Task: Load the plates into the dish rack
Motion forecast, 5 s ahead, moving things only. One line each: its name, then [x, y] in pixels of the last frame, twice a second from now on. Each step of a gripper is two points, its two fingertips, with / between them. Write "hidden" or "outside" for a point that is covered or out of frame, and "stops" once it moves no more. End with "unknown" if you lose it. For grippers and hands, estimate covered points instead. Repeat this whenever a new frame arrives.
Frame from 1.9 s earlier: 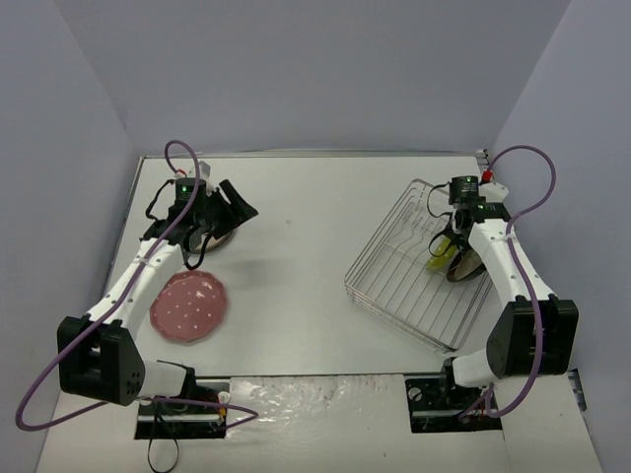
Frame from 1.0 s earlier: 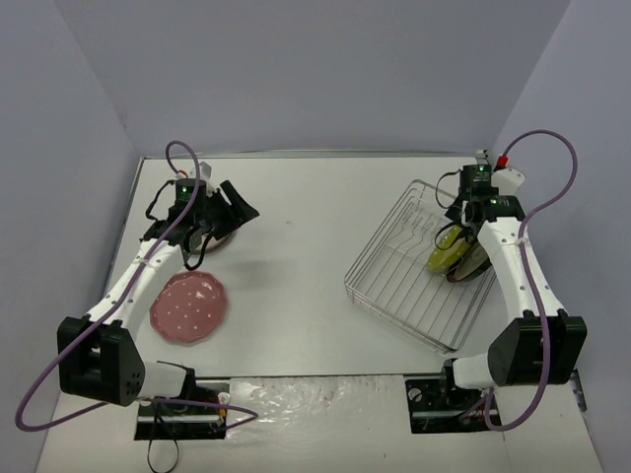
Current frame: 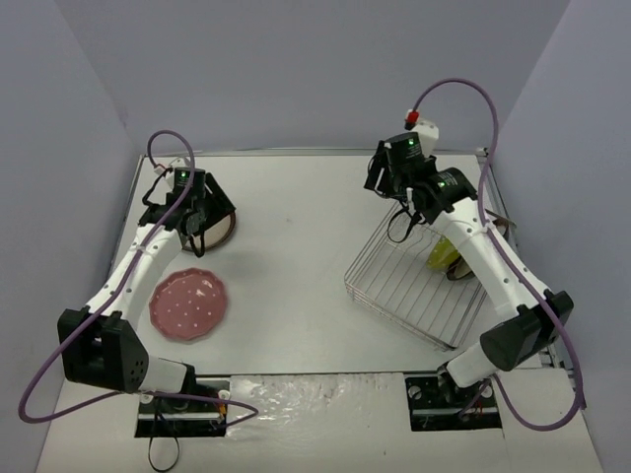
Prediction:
cream plate with dark red rim: [203, 224] [203, 224] [203, 224] [203, 224] [205, 220] [208, 218] [214, 217] [222, 214] [230, 213] [237, 212] [239, 210]
left gripper: [210, 173]/[235, 209] [188, 180]/[206, 207] [187, 200]/[192, 225] [185, 221]/[177, 242] [179, 227]/[180, 238] [183, 230]/[185, 238] [192, 233]/[195, 238] [201, 232]/[203, 235] [210, 230]/[211, 234] [218, 229]/[218, 233] [221, 227]/[221, 231]
right gripper: [365, 187]/[385, 197] [327, 194]/[345, 196] [317, 195]/[335, 197] [308, 196]/[325, 198] [306, 198]/[324, 200] [296, 204]/[315, 206] [280, 208]/[302, 211] [269, 213]/[290, 217] [262, 213]/[282, 221] [257, 215]/[276, 223] [255, 216]/[273, 226]

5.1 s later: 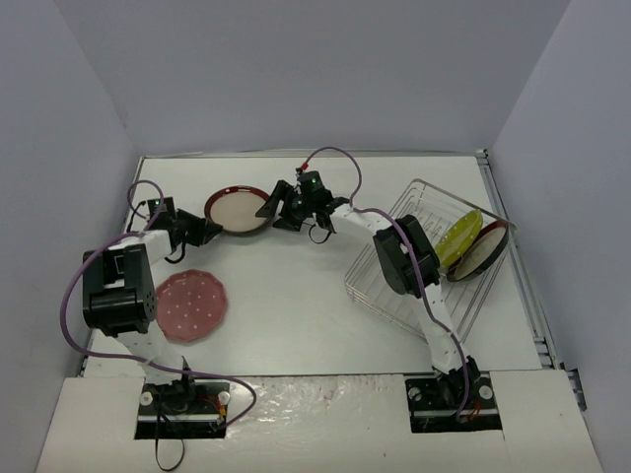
cream plate with dark red rim: [240, 210] [242, 210] [244, 210] [248, 211] [247, 210] [251, 211] [276, 198] [313, 174] [377, 181] [425, 200] [441, 207]
left gripper: [221, 227]/[221, 231] [225, 224]/[224, 228] [228, 224]/[227, 228] [231, 225]/[230, 229] [232, 226]/[229, 233] [229, 207]/[222, 220] [214, 186]/[221, 207] [190, 180]/[226, 206] [205, 182]/[241, 209] [210, 182]/[247, 209] [213, 182]/[249, 210]
right gripper: [255, 216]/[273, 227] [251, 217]/[267, 231] [249, 214]/[263, 231] [249, 216]/[262, 232] [249, 218]/[261, 228] [254, 219]/[263, 225] [280, 206]/[285, 211] [315, 182]/[320, 189] [373, 191]/[379, 196] [419, 204]/[425, 209] [433, 212]/[439, 217]

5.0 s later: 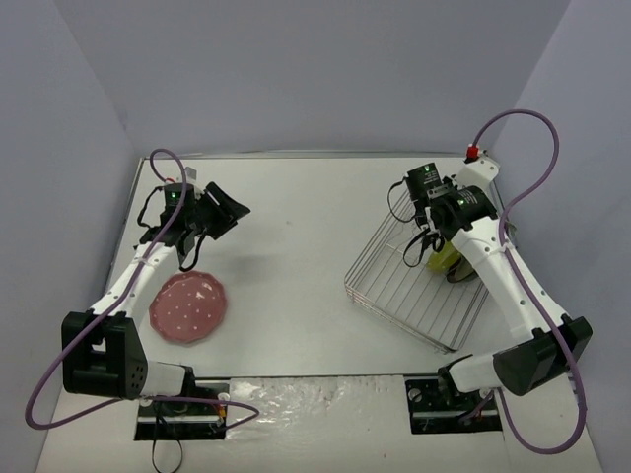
cream plate with dark red rim: [441, 207] [445, 214] [445, 218] [445, 220] [443, 222] [440, 226] stops
left gripper: [213, 182]/[249, 210] [213, 181]/[249, 209] [213, 182]/[250, 209] [214, 182]/[250, 210] [214, 182]/[250, 210] [214, 182]/[250, 210] [214, 182]/[250, 210] [213, 184]/[250, 212] [210, 184]/[247, 212] [194, 181]/[231, 210] [174, 208]/[206, 234]
right gripper: [433, 212]/[439, 217] [438, 218]/[444, 223] [439, 220]/[445, 225] [439, 221]/[445, 226] [437, 222]/[443, 227] [434, 223]/[440, 228] [427, 225]/[437, 232] [415, 218]/[441, 235] [412, 203]/[438, 221] [345, 199]/[364, 208] [288, 231]/[308, 232]

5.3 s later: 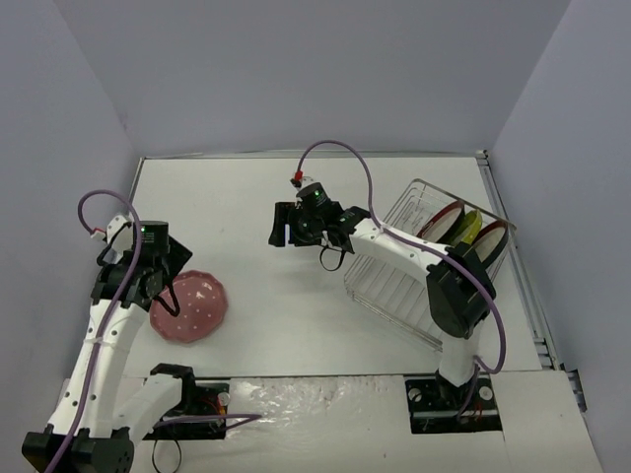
pink polka-dot plate: [188, 305] [188, 305] [188, 305] [188, 305] [188, 305] [188, 305] [188, 304] [188, 304] [192, 300] [203, 292] [208, 286]
left gripper: [165, 233]/[192, 254] [181, 278]/[202, 288] [184, 300]/[204, 308] [186, 302]/[206, 310] [188, 305]/[208, 312] [190, 312]/[208, 317] [191, 316]/[203, 321] [193, 317]/[199, 321] [194, 314]/[199, 318] [195, 308]/[200, 313] [196, 304]/[201, 309]
right gripper: [269, 243]/[292, 244] [262, 245]/[286, 246] [256, 249]/[280, 249] [256, 250]/[279, 250] [255, 251]/[280, 251] [257, 254]/[281, 254] [258, 255]/[281, 255] [261, 256]/[283, 256] [263, 256]/[286, 256] [266, 257]/[289, 258] [269, 257]/[291, 258]

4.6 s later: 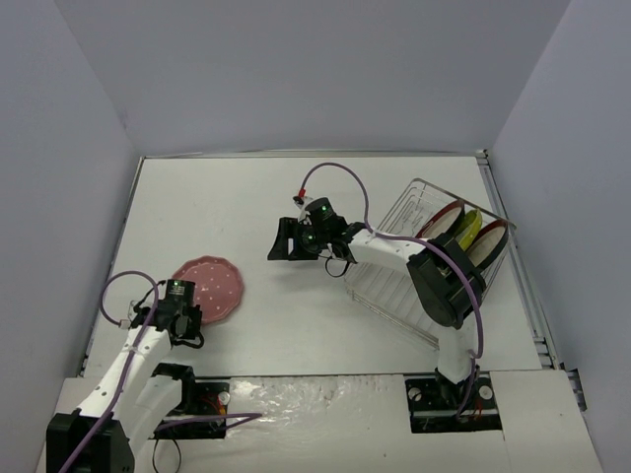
pink polka-dot plate: [206, 290] [208, 285] [216, 280] [220, 274] [223, 269] [225, 266] [226, 264] [227, 263] [227, 262] [228, 261] [221, 257]
left gripper: [195, 306]/[200, 311] [196, 304]/[201, 309] [202, 299]/[207, 306] [205, 294]/[210, 300] [209, 292]/[213, 295] [215, 289]/[217, 292] [218, 288]/[219, 292] [219, 286]/[220, 290] [221, 284]/[221, 289] [224, 279]/[221, 286] [220, 272]/[217, 280]
right gripper: [267, 258]/[290, 259] [269, 257]/[291, 258] [264, 259]/[286, 260] [259, 261]/[280, 263] [253, 264]/[273, 267] [248, 266]/[266, 272] [243, 265]/[260, 274] [237, 264]/[258, 275] [236, 264]/[255, 276] [241, 270]/[254, 277] [235, 266]/[247, 270]

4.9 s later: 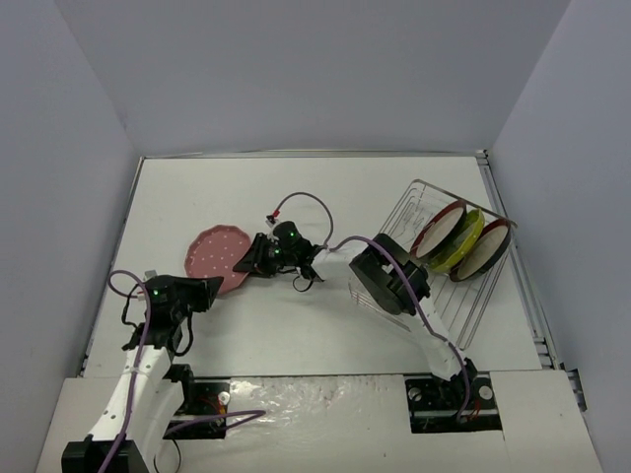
pink polka-dot plate: [219, 259] [228, 251] [241, 238] [278, 194] [338, 195] [399, 196] [438, 198] [432, 204] [430, 207] [428, 210] [423, 213]
left gripper: [223, 277]/[220, 285] [212, 257]/[208, 266] [209, 254]/[205, 260] [209, 257]/[207, 260] [212, 257]/[211, 260] [216, 257]/[215, 260] [219, 257]/[218, 260] stops
right gripper: [233, 269]/[246, 273] [242, 259]/[251, 261] [253, 243]/[260, 245] [290, 205]/[296, 209] [342, 206]/[348, 211] [395, 207]/[401, 212] [429, 209]/[435, 214] [423, 210]/[429, 215] [423, 211]/[429, 216] [421, 213]/[427, 218] [416, 213]/[422, 218]

